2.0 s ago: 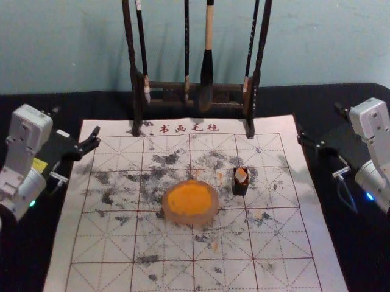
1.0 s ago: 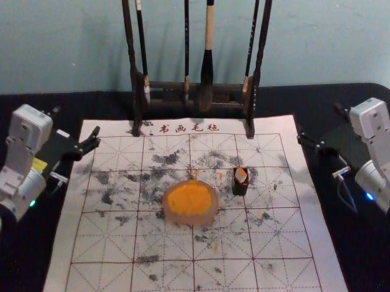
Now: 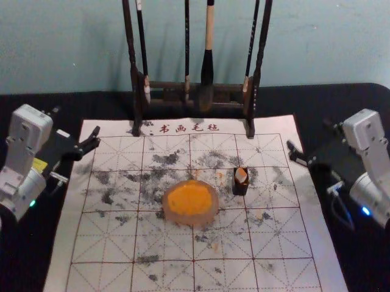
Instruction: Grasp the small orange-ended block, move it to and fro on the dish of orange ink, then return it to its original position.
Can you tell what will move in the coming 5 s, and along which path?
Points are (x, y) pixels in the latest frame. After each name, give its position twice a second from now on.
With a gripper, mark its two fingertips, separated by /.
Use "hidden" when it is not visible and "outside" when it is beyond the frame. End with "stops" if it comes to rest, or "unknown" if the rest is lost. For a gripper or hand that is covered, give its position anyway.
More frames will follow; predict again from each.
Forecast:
small orange-ended block: (240, 181) (240, 181) (240, 181) (240, 181) (240, 181) (240, 181) (240, 181) (241, 180) (243, 174) (239, 160) (224, 147)
robot's right gripper: (290, 142)/(323, 121) (254, 185)/(283, 161) (231, 178)/(259, 153) (224, 175)/(251, 150) (221, 181)/(248, 156) (221, 181)/(248, 155) (225, 175)/(243, 159) (233, 170)/(238, 166) (235, 167)/(239, 163) (243, 146)/(247, 143) (225, 128)/(228, 125)

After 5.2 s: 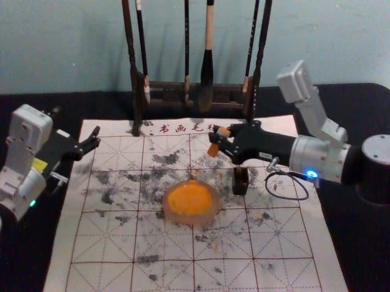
small orange-ended block: (218, 142) (199, 162) (193, 173) (192, 178) (190, 180) (193, 181) (197, 186) (191, 191) (192, 192) (195, 191) (197, 190)
robot's right gripper: (210, 133)/(212, 130) (189, 155)/(191, 151) (185, 167)/(187, 163) (183, 170)/(185, 166) (181, 173)/(182, 169) (183, 173)/(185, 169) (189, 180)/(190, 176) (181, 187)/(182, 182) (175, 180)/(177, 176) (185, 175)/(186, 171) (190, 182)/(191, 178)

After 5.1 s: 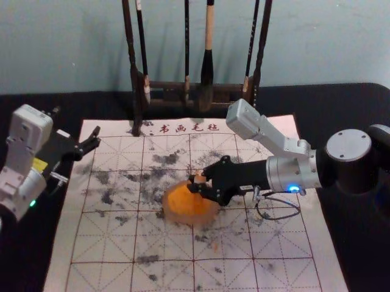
small orange-ended block: (198, 190) (191, 187) (187, 184) (197, 183) (194, 190) (185, 192) (189, 186) (195, 178) (204, 162) (214, 147) (228, 148)
robot's right gripper: (189, 184)/(190, 180) (178, 186)/(179, 181) (177, 176)/(179, 172) (189, 176)/(191, 172) (185, 188)/(186, 183) (173, 185)/(174, 180) (179, 175)/(180, 171) (183, 174)/(184, 170) (183, 154)/(184, 150) (195, 135)/(198, 130) (227, 139)/(230, 135)

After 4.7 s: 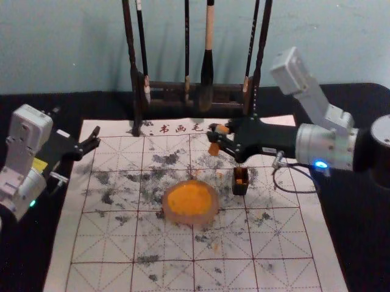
small orange-ended block: (218, 141) (235, 154) (248, 164) (247, 165) (246, 166) (244, 170) (242, 174) (241, 177) stops
robot's right gripper: (210, 132)/(212, 128) (237, 148)/(240, 144) (242, 155)/(245, 152) (241, 155)/(244, 151) (239, 156)/(242, 153) (236, 160)/(239, 157) (234, 166)/(237, 163) (234, 169)/(237, 165) (231, 170)/(238, 163) (225, 176)/(242, 158) (222, 160)/(248, 135)

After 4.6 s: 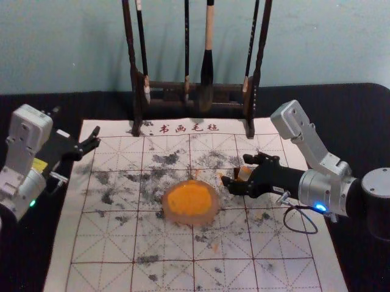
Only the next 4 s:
robot's right gripper: (224, 177)/(243, 156) (228, 142)/(256, 117) (263, 142)/(297, 122) stops

